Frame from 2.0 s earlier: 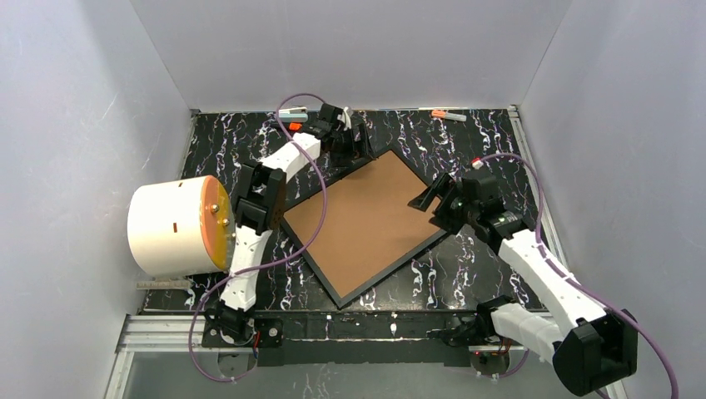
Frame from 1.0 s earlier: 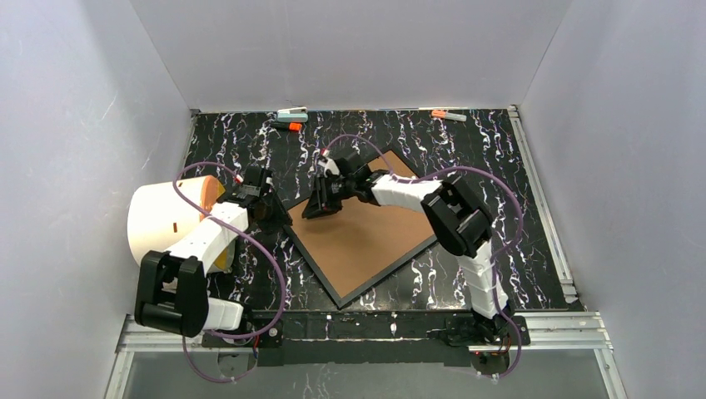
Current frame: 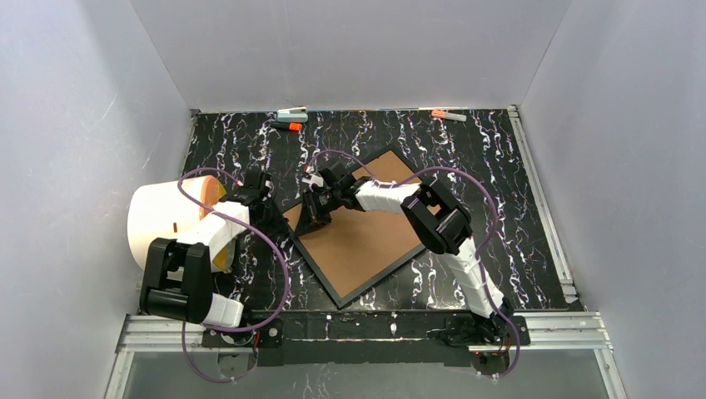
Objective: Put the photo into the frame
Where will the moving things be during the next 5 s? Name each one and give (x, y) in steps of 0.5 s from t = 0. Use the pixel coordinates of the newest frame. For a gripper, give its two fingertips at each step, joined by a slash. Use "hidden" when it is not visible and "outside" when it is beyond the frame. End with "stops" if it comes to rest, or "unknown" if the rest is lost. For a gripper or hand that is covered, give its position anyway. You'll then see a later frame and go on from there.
robot's left gripper: (284, 232)/(286, 230) (284, 232)/(287, 231) (285, 231)/(288, 230) (286, 231)/(288, 229) (286, 230)/(289, 228) (287, 230)/(290, 228) (287, 233)/(303, 223) (292, 236)/(302, 231) stops
robot's right gripper: (295, 234)/(296, 234) (292, 233)/(293, 233) (294, 233)/(295, 233) (297, 233)/(298, 233) (297, 232)/(300, 232) (305, 225)/(311, 227) (325, 229)/(330, 230) (319, 259)/(320, 259) stops

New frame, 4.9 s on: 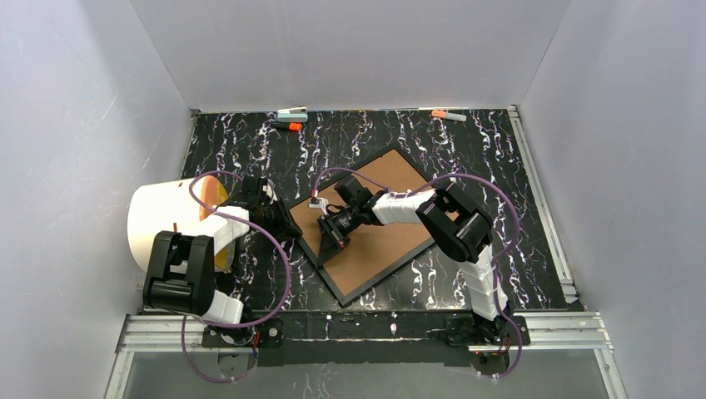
robot's left gripper: (293, 236)/(300, 232) (293, 236)/(300, 232) (293, 236)/(300, 232) (293, 236)/(300, 232) (293, 236)/(300, 232) (290, 236)/(303, 228) (293, 221)/(313, 209) (296, 205)/(316, 192) (311, 171)/(329, 160) (339, 157)/(358, 149) (311, 148)/(339, 142)
robot's right gripper: (317, 263)/(318, 263) (321, 266)/(321, 266) (319, 264)/(319, 264) (321, 264)/(321, 264) (328, 254)/(328, 254) (350, 210)/(351, 210) (414, 159)/(439, 168) (422, 174)/(446, 184) (422, 222)/(443, 233) (423, 235)/(445, 248) (397, 200)/(415, 206)

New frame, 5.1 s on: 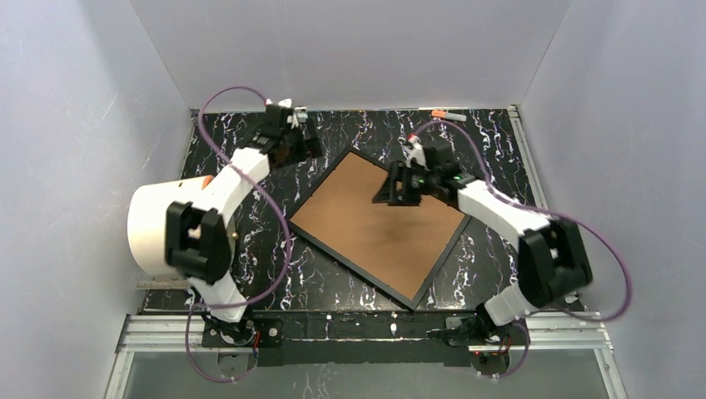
black picture frame with brown backing: (378, 219) (378, 219) (378, 219) (378, 219) (378, 219) (379, 218) (381, 212) (384, 206) (387, 197) stops
robot's left gripper: (295, 161)/(323, 153) (285, 224)/(298, 218) (291, 239)/(306, 231) (296, 235)/(304, 230) (297, 235)/(304, 231) (297, 235)/(304, 231) (297, 235)/(304, 231) (304, 210)/(311, 207) (309, 195)/(318, 192) stops
robot's right gripper: (372, 200)/(387, 203) (311, 225)/(315, 224) (308, 238)/(311, 238) (311, 238)/(313, 237) (314, 236)/(315, 236) (315, 235)/(316, 235) (318, 229)/(319, 229) (337, 213)/(342, 213) (338, 222)/(340, 223) (343, 218)/(345, 218) (345, 226)/(347, 227)

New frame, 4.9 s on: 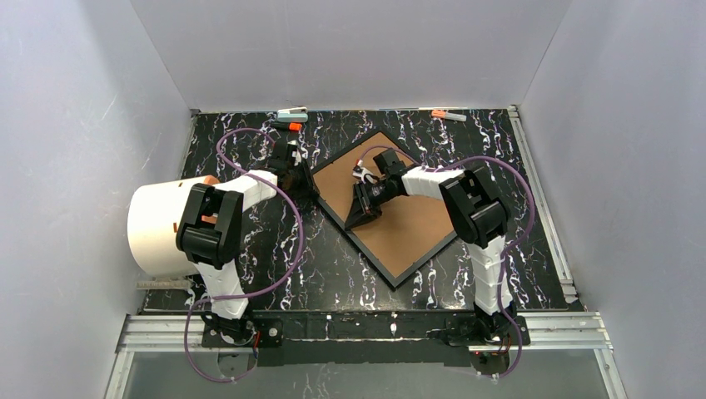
robot's left gripper: (309, 195)/(318, 192) (309, 195)/(318, 192) (309, 195)/(318, 192) (309, 195)/(318, 193) (306, 198)/(320, 193) (313, 201)/(334, 194) (323, 213)/(335, 209) (322, 213)/(333, 210) (322, 213)/(333, 210) (321, 211)/(332, 208) (318, 206)/(335, 201)
robot's right gripper: (345, 226)/(347, 227) (346, 226)/(348, 226) (348, 226)/(349, 226) (352, 223)/(353, 224) (362, 212)/(367, 213) (369, 232)/(373, 233) (373, 257)/(375, 257) (375, 257)/(376, 257) (376, 257)/(378, 257) (382, 256)/(384, 256) (415, 190)/(439, 196)

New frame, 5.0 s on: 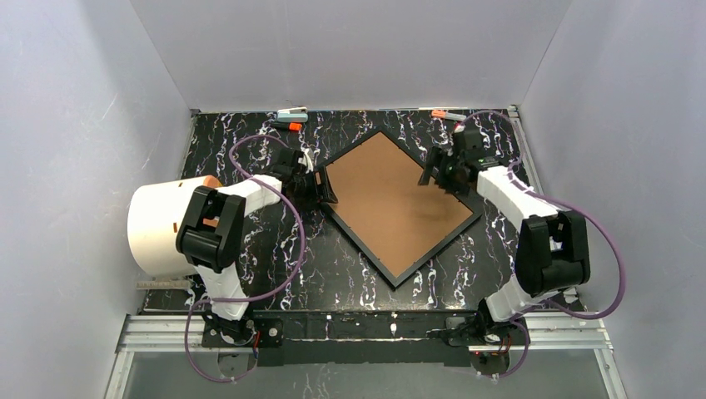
robot's left gripper: (317, 206)/(335, 200) (314, 204)/(336, 197) (327, 189)/(340, 183) (329, 175)/(347, 167) (309, 192)/(329, 186) (308, 224)/(315, 222) (308, 230)/(312, 229) stops
robot's right gripper: (419, 184)/(445, 191) (430, 182)/(456, 189) (432, 205)/(453, 213) (415, 223)/(437, 235) (392, 205)/(410, 211) (322, 224)/(324, 224) (315, 225)/(317, 225) (316, 225)/(317, 225) (319, 225)/(319, 226) (320, 223)/(323, 224) (327, 217)/(333, 220)

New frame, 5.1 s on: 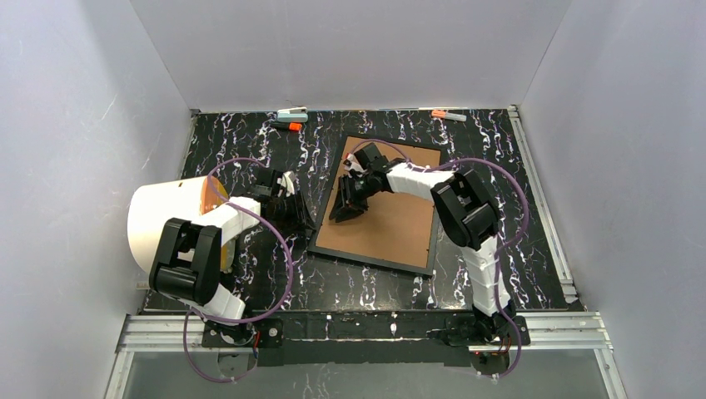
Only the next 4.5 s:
robot's right gripper: (330, 218)/(336, 220) (327, 240)/(329, 240) (335, 252)/(336, 252) (337, 249)/(338, 249) (337, 248)/(339, 248) (341, 243)/(343, 243) (357, 224)/(362, 225) (374, 250)/(376, 251) (378, 260)/(380, 260) (379, 259)/(380, 259)

